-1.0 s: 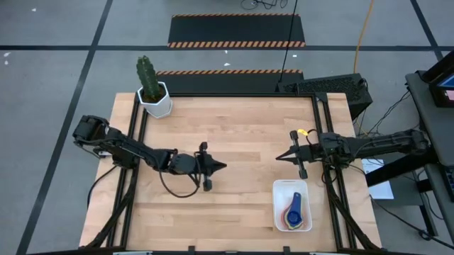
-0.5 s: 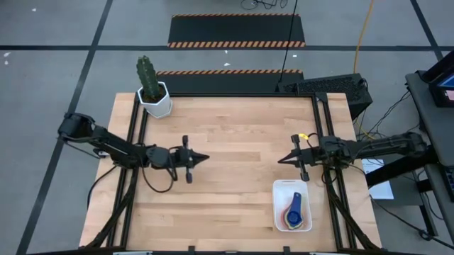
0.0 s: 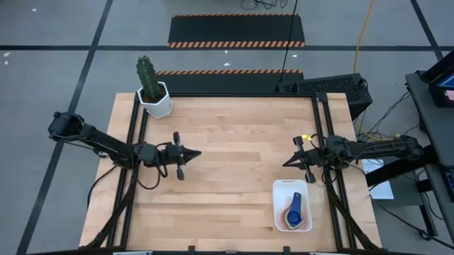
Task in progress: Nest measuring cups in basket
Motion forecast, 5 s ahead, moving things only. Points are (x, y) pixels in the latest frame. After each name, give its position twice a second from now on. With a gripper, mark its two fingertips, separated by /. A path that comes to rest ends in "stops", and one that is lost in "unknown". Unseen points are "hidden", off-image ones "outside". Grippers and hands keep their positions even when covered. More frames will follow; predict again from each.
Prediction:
robot's left gripper: (202, 154)/(202, 154) (199, 146)/(199, 146) (200, 151)/(200, 151) (190, 149)/(190, 149) (182, 148)/(182, 148) (179, 148)/(179, 148) stops
robot's right gripper: (283, 166)/(283, 166) (283, 168)/(283, 168) (284, 168)/(284, 168) (284, 167)/(284, 167) (288, 165)/(288, 165) (286, 159)/(286, 159) (285, 152)/(285, 152) stops

